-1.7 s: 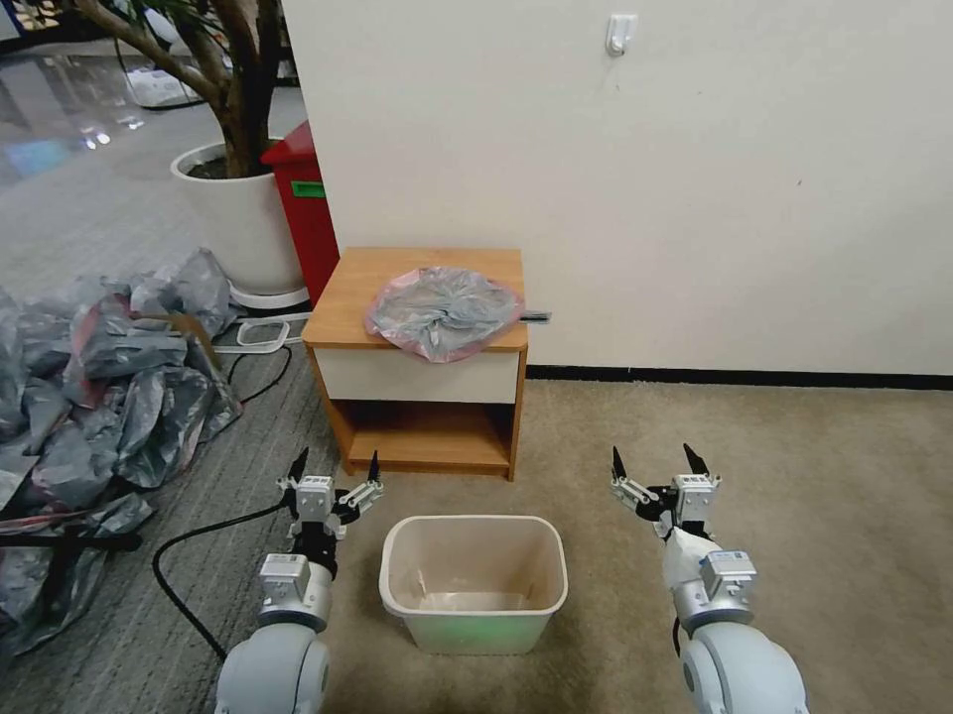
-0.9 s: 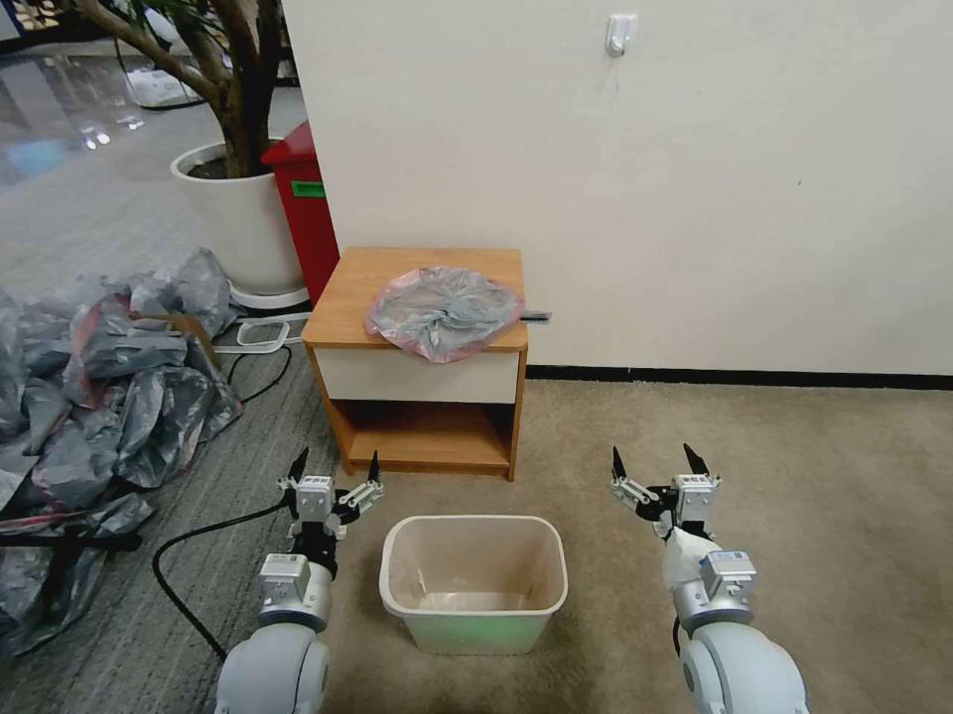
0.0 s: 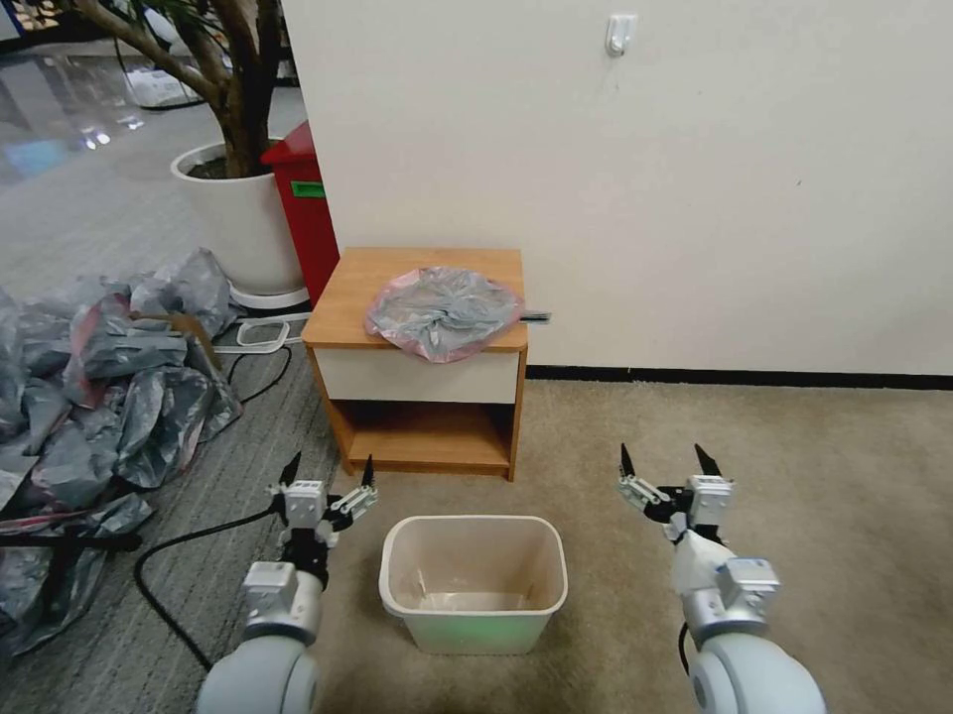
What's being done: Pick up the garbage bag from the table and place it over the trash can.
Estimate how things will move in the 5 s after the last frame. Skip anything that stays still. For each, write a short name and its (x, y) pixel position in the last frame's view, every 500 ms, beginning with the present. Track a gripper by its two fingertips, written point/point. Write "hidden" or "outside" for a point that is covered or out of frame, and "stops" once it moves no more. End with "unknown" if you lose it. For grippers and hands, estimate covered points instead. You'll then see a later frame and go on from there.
gray plastic garbage bag: (445, 314) (445, 314) (445, 314) (445, 314) (445, 314) (445, 314) (445, 315) (440, 332) (424, 401) (426, 516) (424, 566)
robot's left gripper: (301, 454)/(371, 456) (277, 476)/(358, 477) (249, 504)/(330, 500) (203, 503)/(288, 494) (206, 515)/(292, 507) (220, 527)/(304, 518) (223, 529)/(307, 520) (231, 528)/(315, 520) (243, 520)/(326, 516) (248, 514)/(332, 513) (255, 506)/(338, 506)
robot's right gripper: (697, 448)/(624, 446) (747, 453)/(666, 435) (716, 452)/(648, 432) (613, 383)/(599, 340) (565, 350)/(557, 305) (545, 339)/(539, 303) (541, 321)/(540, 312) (540, 320)/(540, 319) (524, 372)/(524, 372) (525, 470)/(524, 470) (545, 527)/(543, 524)

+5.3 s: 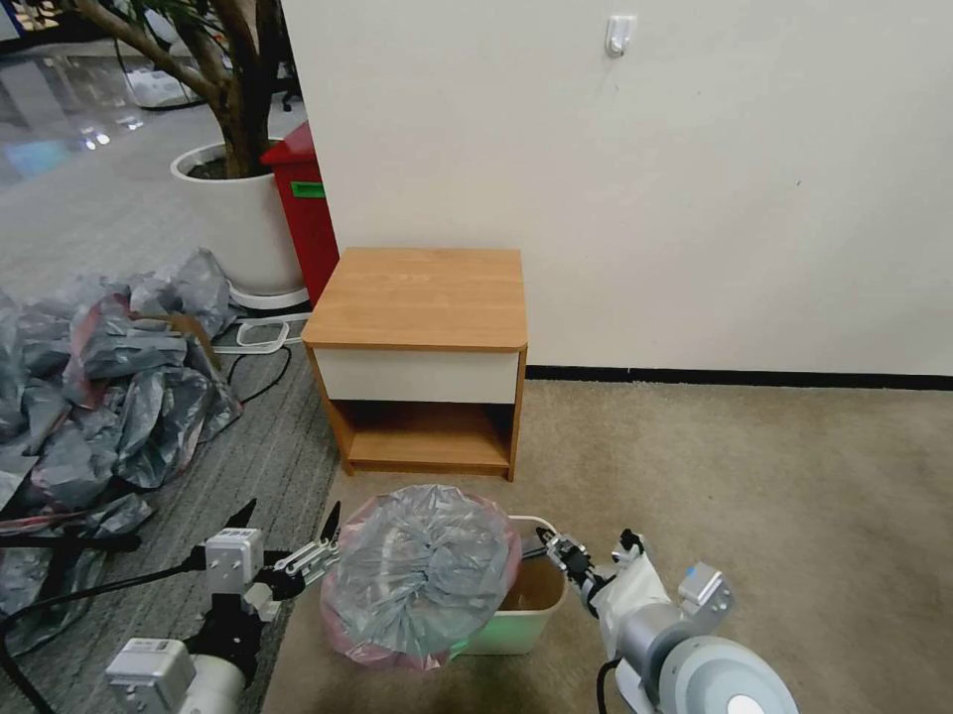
gray plastic garbage bag: (421, 574) (424, 573) (427, 573) (430, 573) (439, 576) (432, 577) (427, 574) (416, 535) (408, 512) stops
beige plastic trash can: (474, 583) (474, 583) (474, 583) (474, 583) (474, 583) (471, 584) (472, 580) (465, 542) (463, 521) stops
robot's left gripper: (258, 501)/(340, 502) (281, 502)/(362, 507) (324, 519)/(395, 530) (343, 526)/(399, 536) (371, 537)/(411, 545) (377, 547)/(406, 553) (392, 544)/(403, 546) (389, 482)/(394, 482) (384, 457)/(389, 458) (390, 453)/(395, 454) (391, 451)/(396, 453)
robot's right gripper: (556, 552)/(541, 531) (607, 562)/(573, 513) (647, 523)/(605, 473) (662, 502)/(610, 463) (667, 511)/(615, 471) (668, 514)/(615, 474) (664, 504)/(609, 468) (566, 492)/(508, 481) (509, 526)/(451, 513) (507, 537)/(455, 507) (493, 527)/(463, 504)

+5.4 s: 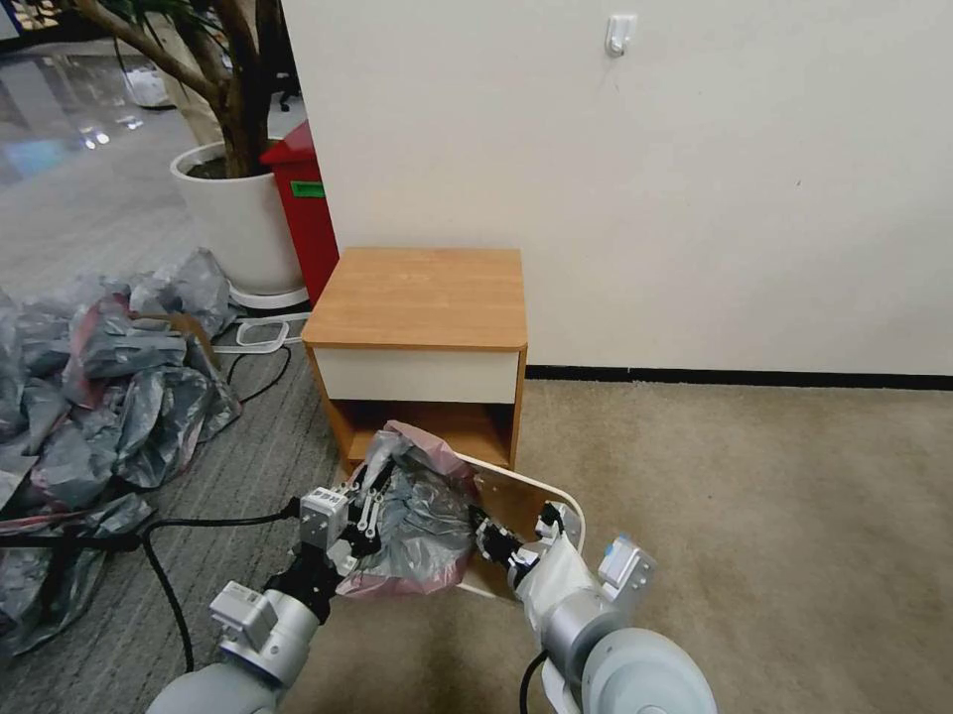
gray plastic garbage bag: (410, 512) (406, 520) (416, 519) (434, 505) (444, 498) (451, 494) (450, 467) stops
beige plastic trash can: (471, 524) (451, 516) (444, 517) (449, 515) (448, 507) (445, 497) (436, 470) stops
robot's left gripper: (390, 453)/(395, 454) (371, 463)/(376, 464) (362, 486)/(366, 485) (369, 488)/(373, 487) (360, 482)/(364, 481) (357, 469)/(362, 468) (348, 422)/(353, 422) stops
robot's right gripper: (481, 517)/(472, 511) (477, 511)/(476, 511) (483, 484)/(483, 483) (532, 448)/(531, 448) (572, 458)/(571, 458) (561, 467)/(550, 463) (596, 439)/(552, 426) (568, 417)/(517, 408) (552, 433)/(517, 423) (537, 431)/(528, 428) (537, 416)/(537, 416)

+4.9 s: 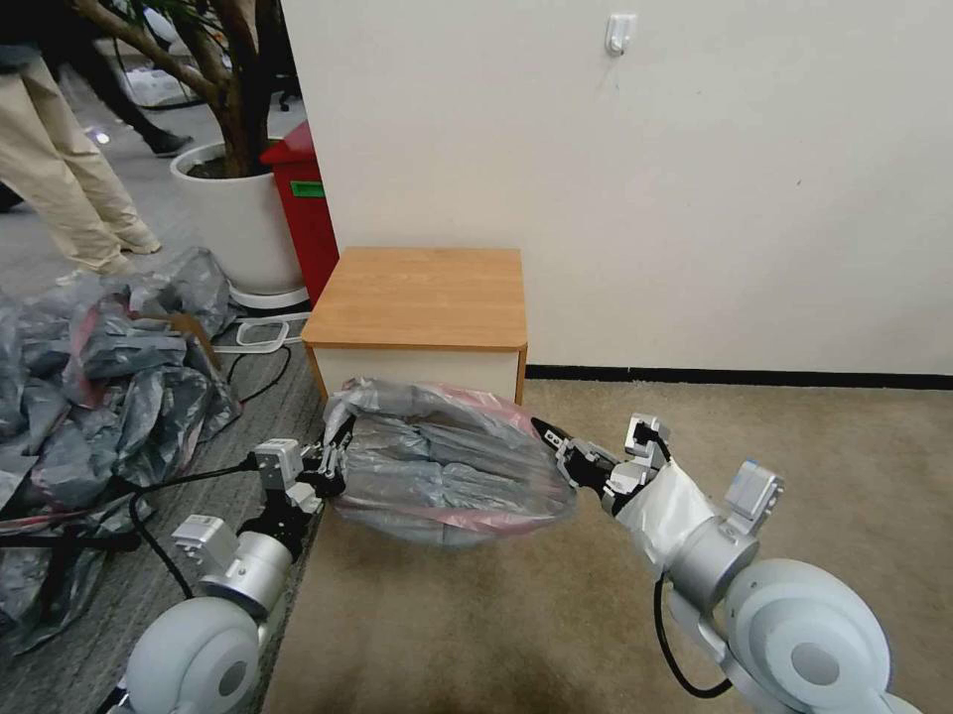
gray plastic garbage bag: (445, 464) (450, 463) (453, 462) (449, 459) (439, 453) (428, 442) (431, 441) (437, 444) (439, 446) (437, 444) (431, 438)
beige plastic trash can: (433, 464) (439, 465) (443, 465) (437, 461) (427, 454) (416, 444) (420, 443) (425, 446) (427, 446) (425, 444) (419, 439)
robot's left gripper: (349, 415)/(354, 414) (361, 418)/(365, 418) (358, 419)/(362, 419) (351, 421)/(355, 419) (347, 426)/(351, 424) (331, 405)/(335, 404) (335, 400)/(340, 399) (340, 398)/(345, 397) (342, 397)/(347, 396) (344, 399)/(348, 398) (350, 404)/(353, 403)
robot's right gripper: (536, 422)/(535, 422) (546, 394)/(546, 394) (557, 417)/(557, 417) (557, 424)/(557, 424) (592, 413)/(570, 398) (584, 503)/(554, 451) (558, 502)/(529, 449) (545, 497)/(523, 460) (533, 487)/(528, 479) (528, 498)/(528, 498) (543, 485)/(543, 485)

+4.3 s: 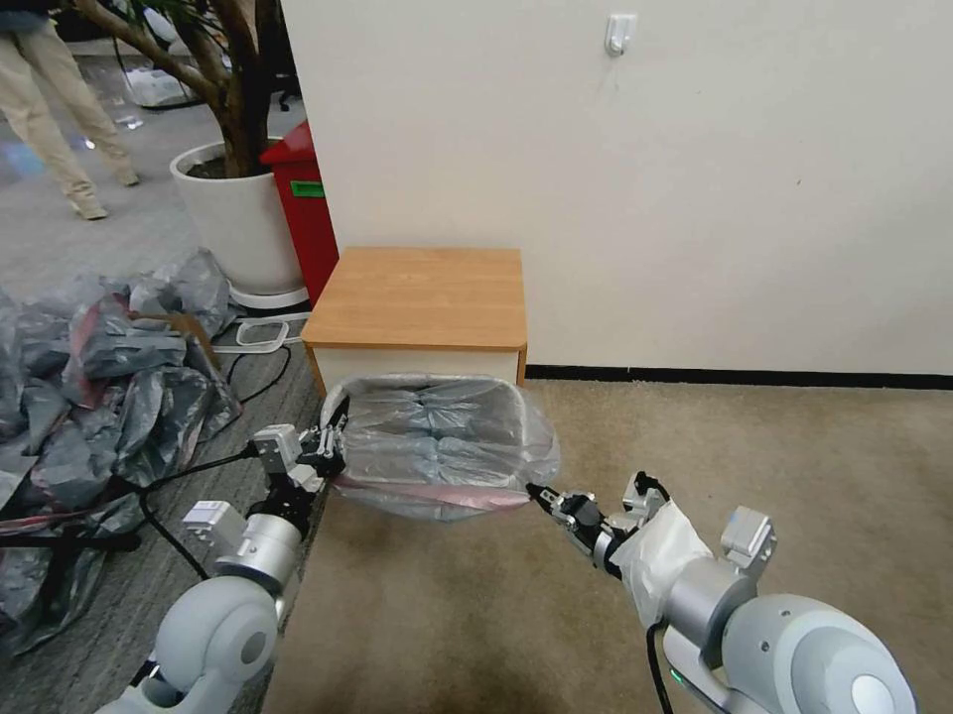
gray plastic garbage bag: (439, 446) (433, 440) (427, 434) (444, 443) (451, 447) (457, 450) (461, 453) (466, 457) (468, 455) (468, 452) (456, 467)
beige plastic trash can: (427, 446) (421, 441) (415, 436) (429, 443) (437, 447) (442, 450) (447, 453) (453, 457) (462, 454) (459, 451) (450, 466)
robot's left gripper: (343, 398)/(347, 398) (350, 400)/(354, 399) (336, 409)/(340, 407) (352, 429)/(356, 427) (359, 433)/(362, 431) (366, 432)/(369, 431) (367, 434)/(370, 432) (371, 437)/(375, 435) (380, 436)/(383, 433) (376, 437)/(379, 435) (369, 442)/(372, 441)
robot's right gripper: (530, 491)/(530, 491) (541, 491)/(540, 491) (551, 493)/(540, 484) (588, 405)/(567, 371) (566, 422)/(542, 384) (551, 410)/(542, 393) (553, 401)/(553, 401) (572, 416)/(572, 416) (565, 429)/(565, 429) (577, 431)/(572, 426) (624, 395)/(602, 371)

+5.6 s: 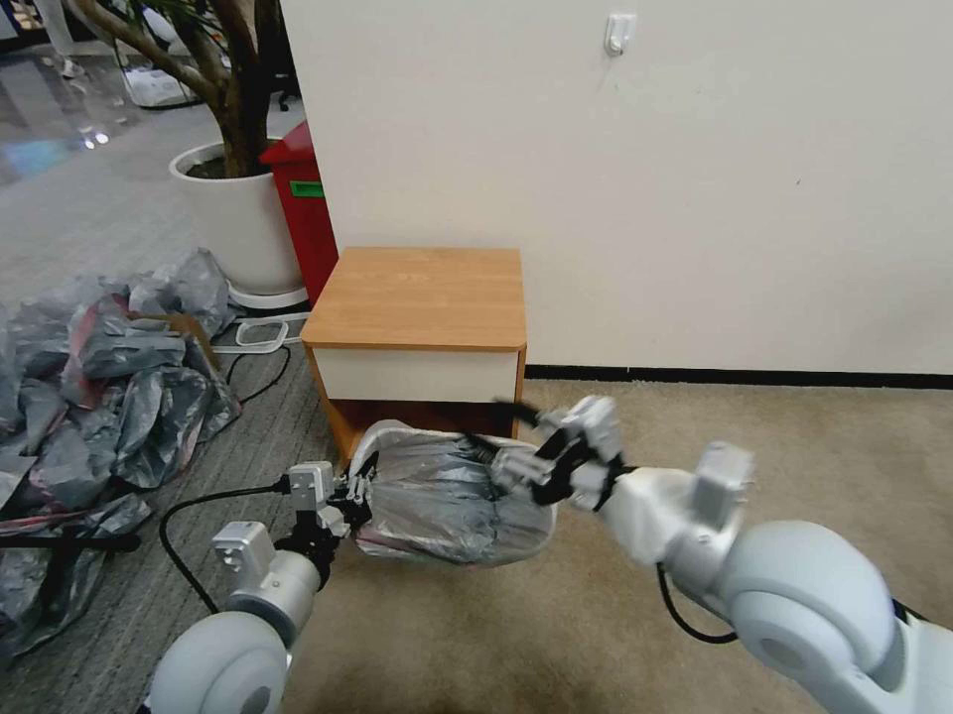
gray plastic garbage bag: (453, 495) (456, 492) (468, 494) (478, 496) (483, 500) (489, 505) (491, 506) (494, 506) (492, 502) (482, 499) (476, 501)
beige plastic trash can: (451, 495) (456, 492) (468, 494) (478, 496) (483, 499) (489, 503) (491, 504) (494, 504) (492, 501) (482, 499) (476, 503)
robot's left gripper: (373, 453)/(377, 452) (376, 443)/(381, 444) (390, 436)/(395, 437) (401, 435)/(407, 437) (404, 436)/(410, 438) (411, 440)/(416, 441) (415, 441)/(421, 442) (417, 442)/(423, 443) (409, 441)/(414, 442) (402, 443)/(407, 444) (391, 469)/(396, 468)
robot's right gripper: (492, 409)/(460, 438) (447, 480)/(447, 480) (451, 480)/(451, 480) (450, 485)/(450, 486) (451, 484)/(450, 484) (455, 490)/(455, 491) (453, 488)/(453, 488) (456, 492)/(456, 492) (453, 488)/(453, 489) (453, 489)/(453, 489) (480, 460)/(480, 460)

